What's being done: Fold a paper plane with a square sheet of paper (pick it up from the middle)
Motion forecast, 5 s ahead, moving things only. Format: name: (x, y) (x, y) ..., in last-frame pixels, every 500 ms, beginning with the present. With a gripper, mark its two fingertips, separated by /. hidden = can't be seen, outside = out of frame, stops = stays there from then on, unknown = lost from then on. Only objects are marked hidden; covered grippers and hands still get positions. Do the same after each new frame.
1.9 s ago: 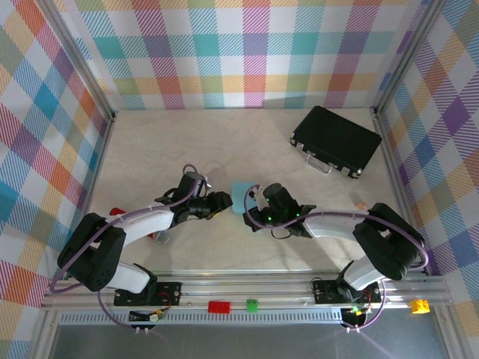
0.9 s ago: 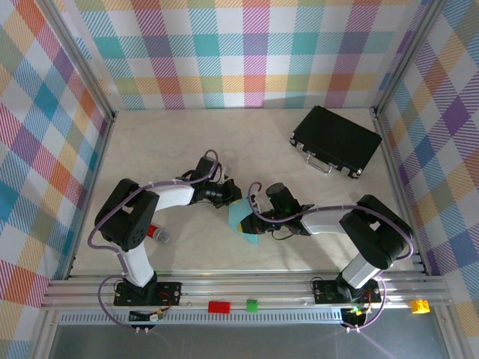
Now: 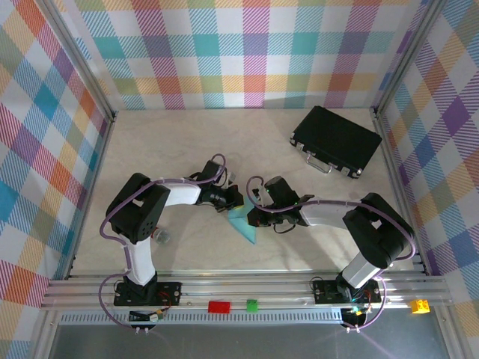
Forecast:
robot's left gripper: (244, 205)/(244, 205) (244, 205)/(244, 205) (243, 205)/(243, 205) (243, 205)/(243, 205) (243, 204)/(243, 204) (243, 205)/(243, 205) (243, 205)/(243, 205) (241, 200)/(244, 199) (236, 211)/(236, 211) (242, 219)/(242, 219) (237, 224)/(237, 224)

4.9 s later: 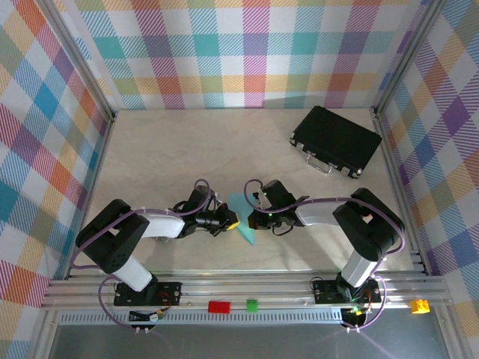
robot's left gripper: (239, 222)/(239, 222) (237, 220)/(237, 220) (236, 223)/(237, 223) (230, 218)/(230, 218) (227, 210)/(227, 209) (237, 220)/(237, 220) stops
robot's right gripper: (249, 224)/(249, 224) (249, 224)/(249, 224) (249, 224)/(249, 224) (249, 223)/(249, 223) (249, 224)/(249, 224) (249, 224)/(249, 224) (246, 216)/(254, 216) (237, 227)/(238, 227) (246, 242)/(246, 242) (238, 230)/(238, 230) (252, 249)/(252, 249)

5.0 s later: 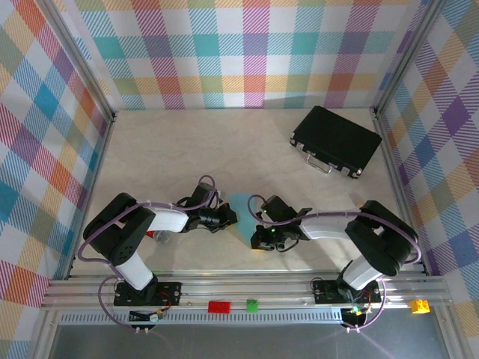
robot's left gripper: (237, 221)/(237, 221) (236, 220)/(237, 220) (236, 220)/(236, 220) (243, 222)/(244, 222) (237, 226)/(237, 225) (224, 213)/(224, 213) (238, 213)/(238, 213) (238, 220)/(238, 220) (238, 220)/(238, 219) (234, 219)/(234, 219) (237, 216)/(238, 215)
robot's right gripper: (252, 248)/(252, 248) (242, 234)/(242, 235) (245, 238)/(245, 238) (244, 238)/(244, 238) (244, 238)/(244, 238) (244, 238)/(245, 238) (247, 238)/(247, 238) (241, 235)/(242, 235) (252, 246)/(254, 246) (253, 232)/(259, 233) (263, 213)/(272, 214)

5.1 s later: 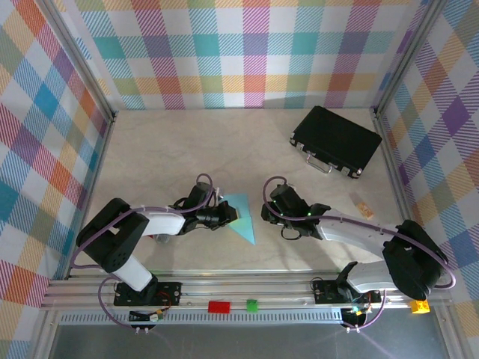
robot's left gripper: (237, 216)/(237, 216) (226, 212)/(229, 211) (217, 198)/(222, 195) (223, 197)/(230, 194) (219, 206)/(228, 201) (219, 208)/(228, 203) (221, 212)/(228, 207) (224, 209)/(230, 204) (228, 210)/(232, 207) (230, 210)/(235, 205) (233, 207)/(235, 206)
robot's right gripper: (265, 211)/(274, 212) (266, 213)/(278, 215) (258, 201)/(269, 204) (255, 207)/(265, 209) (247, 218)/(254, 219) (249, 217)/(255, 219) (250, 219)/(256, 220) stops

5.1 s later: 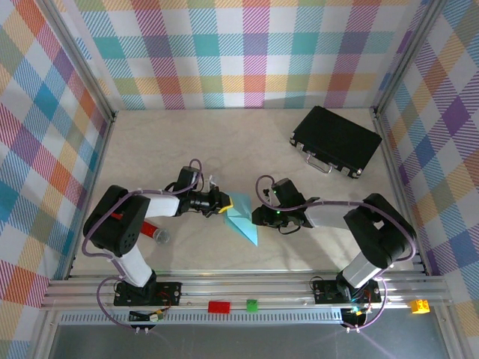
light blue folded paper: (241, 215) (238, 212) (237, 210) stops
robot's left gripper: (232, 205)/(233, 204) (231, 200)/(232, 199) (232, 198)/(235, 196) stops
robot's right gripper: (252, 220)/(258, 221) (249, 216)/(258, 212) (243, 225)/(250, 216) (246, 224)/(252, 217) (246, 224)/(252, 217) (246, 222)/(250, 218) stops

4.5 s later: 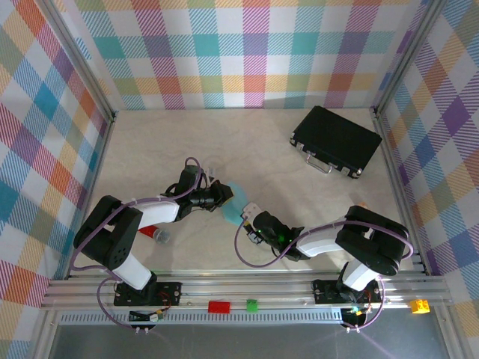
light blue folded paper: (237, 206) (234, 209) (232, 212) (228, 213) (229, 214) (231, 214) stops
robot's left gripper: (234, 195)/(234, 194) (234, 195)/(234, 194) (229, 197)/(235, 192) (214, 194)/(224, 186) (219, 199)/(224, 195) (224, 202)/(225, 201) (229, 205)/(229, 205) (232, 207)/(232, 207) (233, 205)/(233, 205) stops
robot's right gripper: (247, 223)/(251, 219) (246, 221)/(248, 219) (246, 222)/(246, 222) (241, 224)/(241, 224) stops

